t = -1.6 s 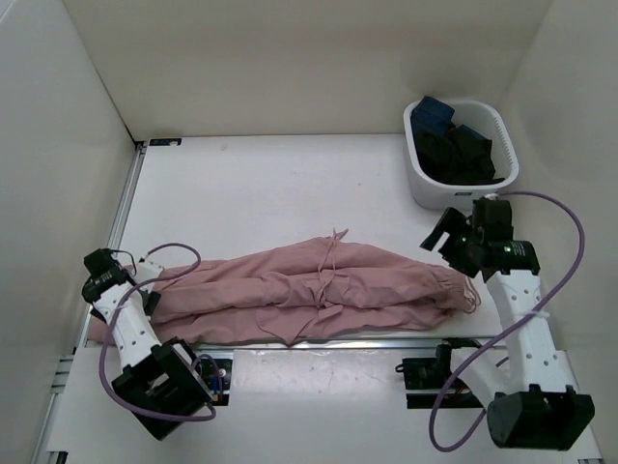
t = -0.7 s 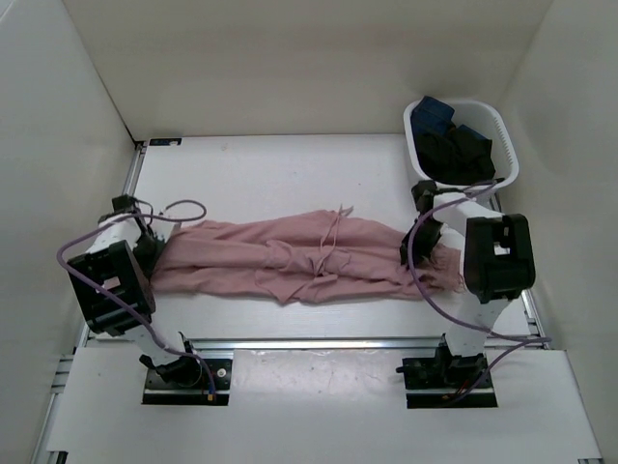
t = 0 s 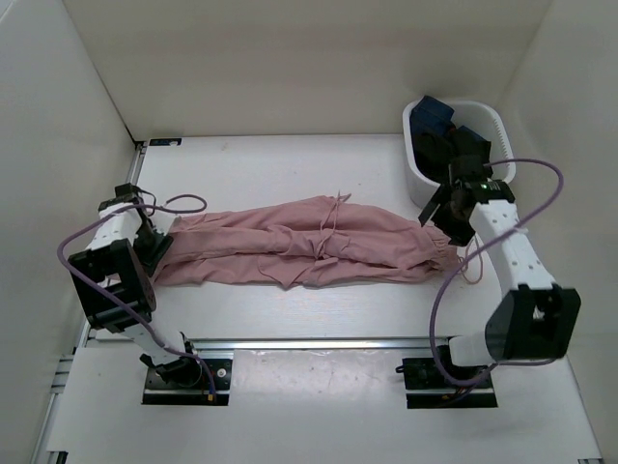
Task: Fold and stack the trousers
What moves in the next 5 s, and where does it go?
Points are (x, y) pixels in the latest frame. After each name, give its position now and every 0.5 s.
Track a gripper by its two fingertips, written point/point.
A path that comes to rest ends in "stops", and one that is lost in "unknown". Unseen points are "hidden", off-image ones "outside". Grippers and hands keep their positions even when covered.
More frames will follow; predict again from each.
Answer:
pink trousers: (303, 245) (301, 245) (299, 245) (282, 239) (283, 241) (293, 255) stops
robot's left gripper: (136, 267)/(152, 275) (122, 256)/(142, 265) (134, 268)/(143, 271) (126, 218)/(126, 218) (124, 190)/(124, 190) (116, 279)/(126, 283) (94, 268)/(113, 279) (112, 259)/(130, 265) (129, 273)/(139, 277) (120, 281)/(131, 283) (115, 272)/(130, 276)
robot's right gripper: (425, 225)/(449, 241) (430, 249)/(451, 269) (440, 258)/(441, 259) (452, 234)/(452, 234) (451, 224)/(451, 224) (446, 269)/(452, 275) (462, 235)/(484, 252) (382, 222)/(405, 226) (370, 219)/(393, 222) stops

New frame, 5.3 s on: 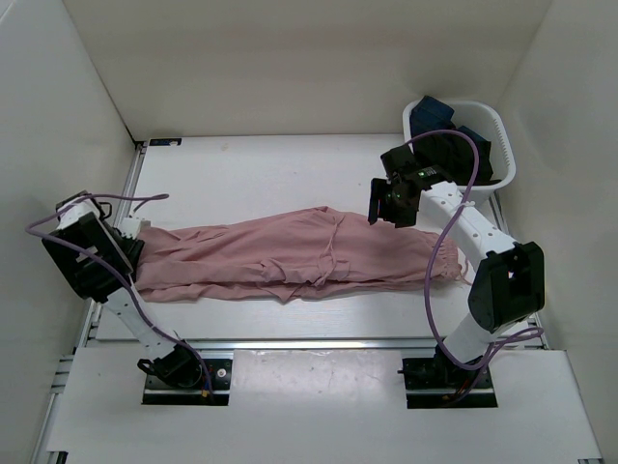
pink trousers: (292, 257) (292, 257) (279, 252) (286, 257) (285, 257) (284, 257) (283, 259) (282, 262) stops
robot's left gripper: (122, 281)/(135, 283) (126, 274)/(126, 274) (107, 194)/(107, 194) (110, 250)/(110, 250) (101, 297)/(111, 301) (77, 260)/(103, 273) (113, 256)/(134, 265) (128, 260)/(128, 260) (122, 238)/(122, 238) (133, 243)/(136, 244) (130, 247)/(133, 248)
robot's right gripper: (371, 222)/(395, 225) (374, 223)/(397, 226) (373, 229)/(396, 232) (374, 247)/(397, 249) (387, 266)/(409, 271) (366, 239)/(385, 240) (317, 249)/(318, 249) (334, 273)/(334, 273) (342, 271)/(344, 270) (298, 234)/(298, 234) (293, 297)/(293, 297)

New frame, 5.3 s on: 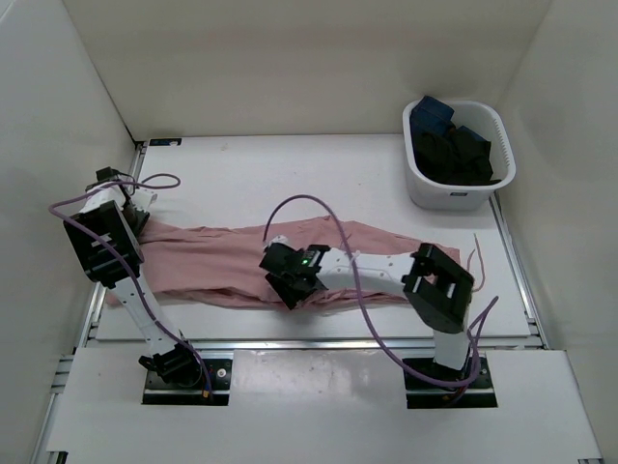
pink trousers: (284, 265) (284, 265) (284, 265) (286, 266) (300, 271) (284, 273) (270, 275) (264, 276) (263, 276) (265, 279) (266, 280)
robot's left gripper: (124, 246)/(134, 249) (121, 246)/(134, 251) (120, 249)/(133, 254) (116, 251)/(137, 258) (121, 238)/(148, 246) (160, 269)/(181, 274) (159, 270)/(181, 272) (160, 270)/(182, 272) (158, 270)/(181, 272) stops
robot's right gripper: (294, 298)/(312, 283) (398, 260)/(422, 282) (432, 274)/(448, 303) (443, 277)/(443, 277) (494, 258)/(495, 259) (398, 221)/(400, 221) (309, 259)/(311, 259) (261, 273)/(281, 264) (291, 239)/(291, 239) (340, 294)/(340, 294) (362, 243)/(396, 251)

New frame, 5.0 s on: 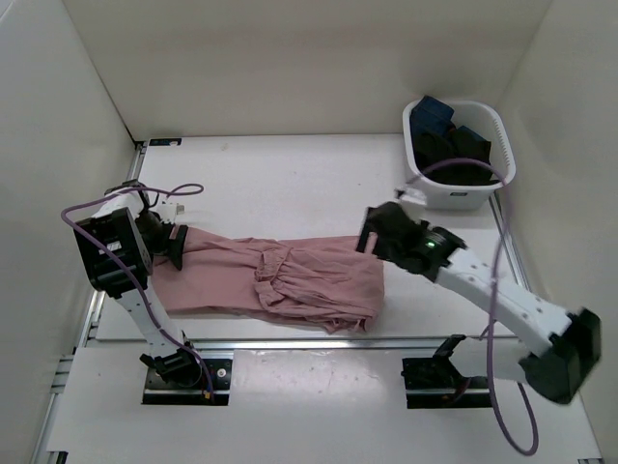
pink trousers: (267, 280) (267, 280) (267, 280) (267, 280) (335, 257) (330, 252) (313, 260) (301, 244) (300, 246) stops
robot's left gripper: (157, 265)/(181, 267) (158, 266)/(182, 268) (158, 266)/(182, 268) (158, 266)/(183, 268) (164, 244)/(188, 246) (240, 262)/(256, 268) (255, 266)/(255, 266) (257, 251)/(258, 251) (220, 212)/(233, 215) (231, 198)/(244, 207) (254, 286)/(262, 297)
robot's right gripper: (363, 243)/(397, 251) (367, 277)/(389, 294) (371, 257)/(393, 273) (364, 289)/(374, 297) (426, 243)/(426, 243) (344, 194)/(344, 194) (330, 217)/(330, 217) (277, 244)/(277, 244) (241, 263)/(266, 246) (331, 246)/(331, 246) (336, 267)/(336, 267)

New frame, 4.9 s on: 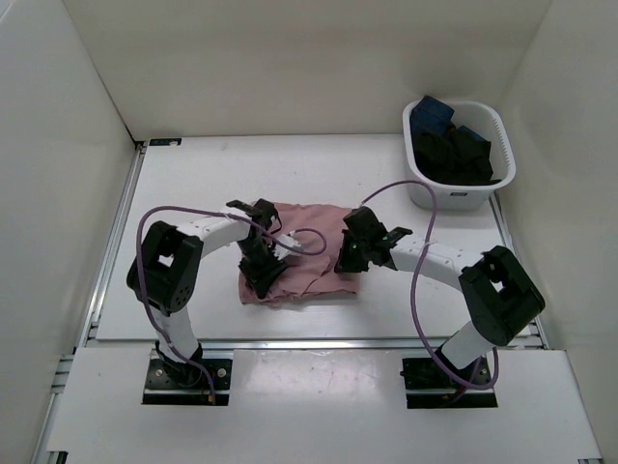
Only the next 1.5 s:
robot's left gripper: (255, 288)/(262, 298) (254, 263)/(267, 282) (188, 196)/(218, 213) (94, 285)/(130, 277)
robot's right gripper: (336, 267)/(336, 267) (338, 259)/(350, 262) (405, 222)/(440, 234) (456, 217)/(490, 235)

